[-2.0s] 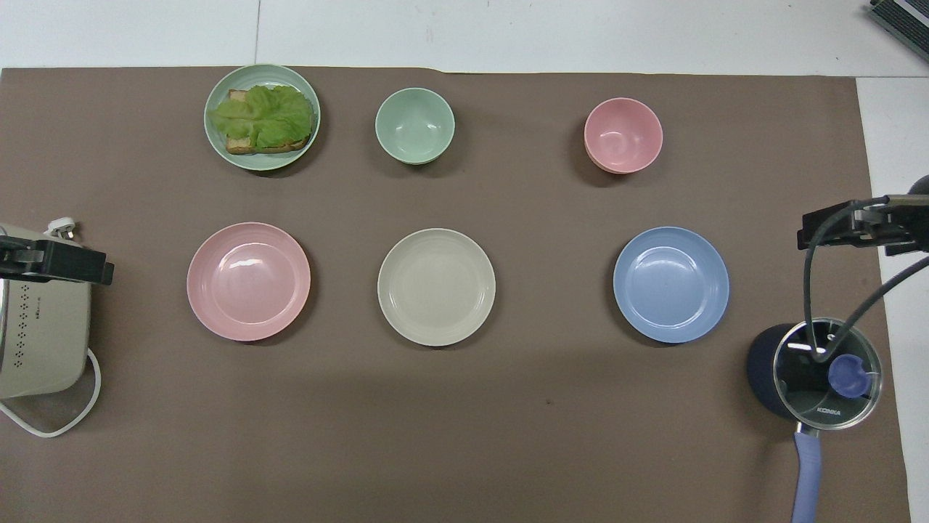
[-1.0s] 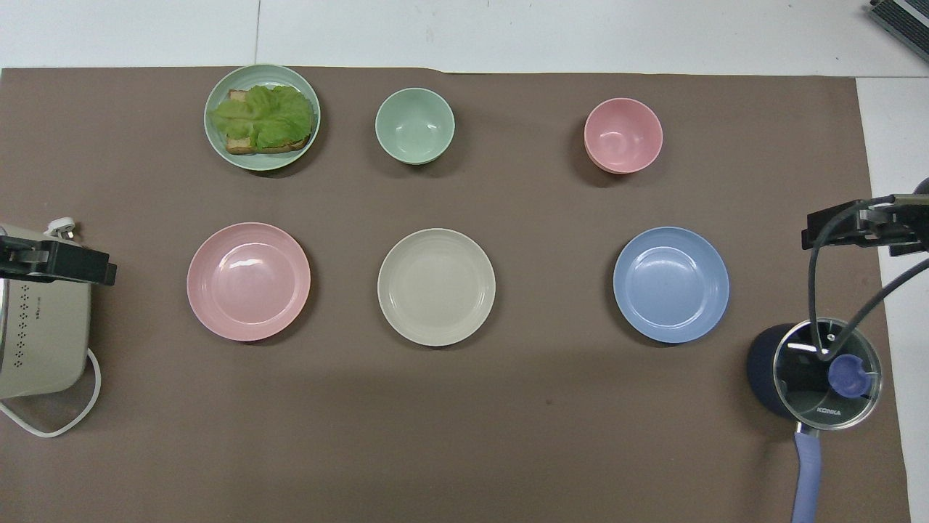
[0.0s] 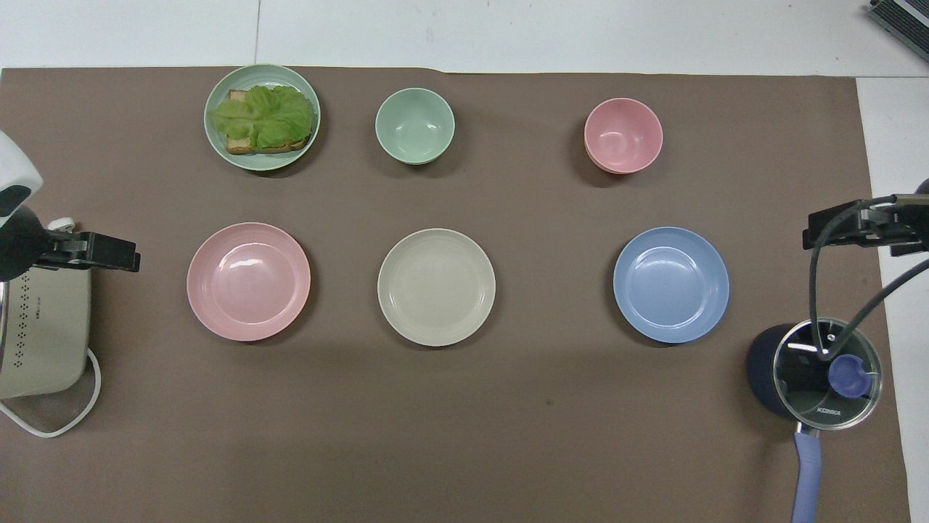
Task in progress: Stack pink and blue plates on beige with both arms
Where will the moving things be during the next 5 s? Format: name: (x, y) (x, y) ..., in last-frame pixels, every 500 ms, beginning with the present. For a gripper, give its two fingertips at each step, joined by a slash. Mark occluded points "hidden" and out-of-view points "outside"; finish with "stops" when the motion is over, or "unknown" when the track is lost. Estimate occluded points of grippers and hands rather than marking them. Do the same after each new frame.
pink plate: (248, 282) (248, 282) (248, 282) (248, 282) (241, 276) (216, 257) (268, 238) (394, 255) (430, 280) (430, 286) (433, 288)
robot's left gripper: (127, 262)/(49, 261) (153, 255)/(87, 258) (199, 256)/(144, 259) (215, 261)/(163, 261) (204, 263)/(186, 262) (149, 247)/(146, 247) (179, 233)/(176, 234) (332, 250)/(329, 251) (373, 279)/(371, 280) stops

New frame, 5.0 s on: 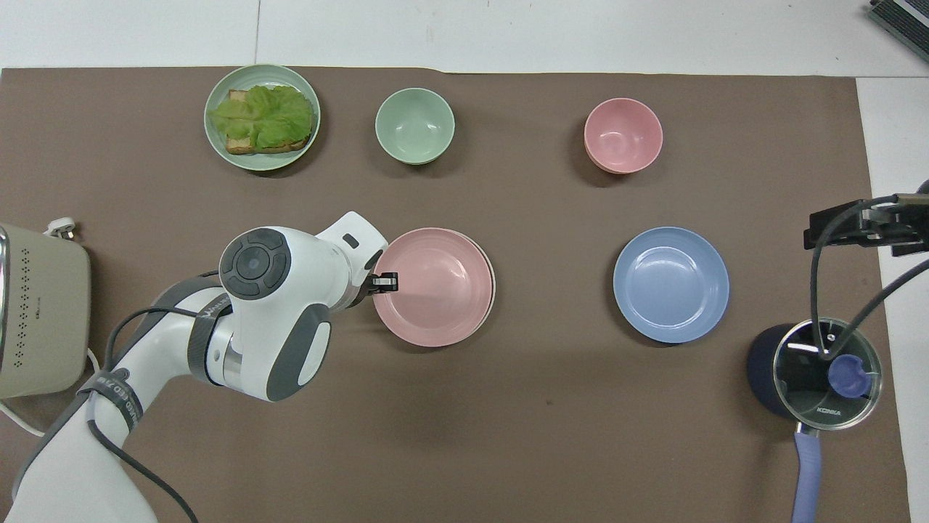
robot's left gripper: (374, 285)/(367, 285) (377, 267)/(328, 271) (243, 234)/(179, 242) (150, 246)/(79, 247) (89, 257)/(3, 257) (78, 261)/outside (76, 268)/outside (75, 275)/outside stops
robot's right gripper: (895, 245)/(811, 239) (895, 245)/(811, 239) (895, 245)/(811, 239) (902, 243)/(818, 236) (862, 232)/(786, 227) (800, 244)/(739, 239) (761, 266)/(708, 265) (751, 273)/(700, 272) (735, 280)/(705, 280) (720, 279)/(715, 279) (727, 277)/(724, 277)

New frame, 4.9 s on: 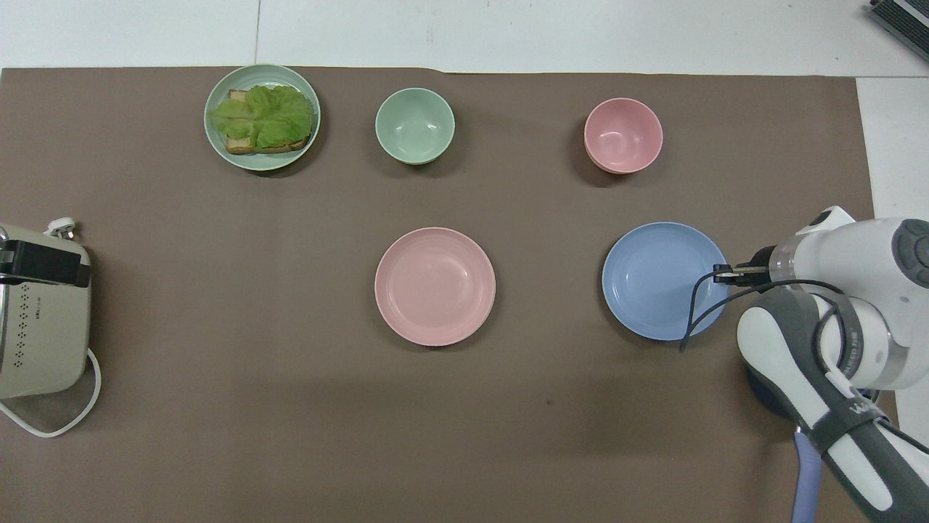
blue plate: (665, 280) (608, 275) (495, 285) (447, 285) (437, 283) stops
robot's right gripper: (726, 278)/(722, 278) (676, 270)/(674, 270) (556, 282)/(553, 282) (508, 284)/(505, 284) (495, 285)/(492, 284) (495, 286)/(493, 286) (505, 282)/(480, 281) (608, 261)/(553, 252) (760, 279)/(693, 265) (874, 266)/(789, 253) (894, 249)/(808, 236)

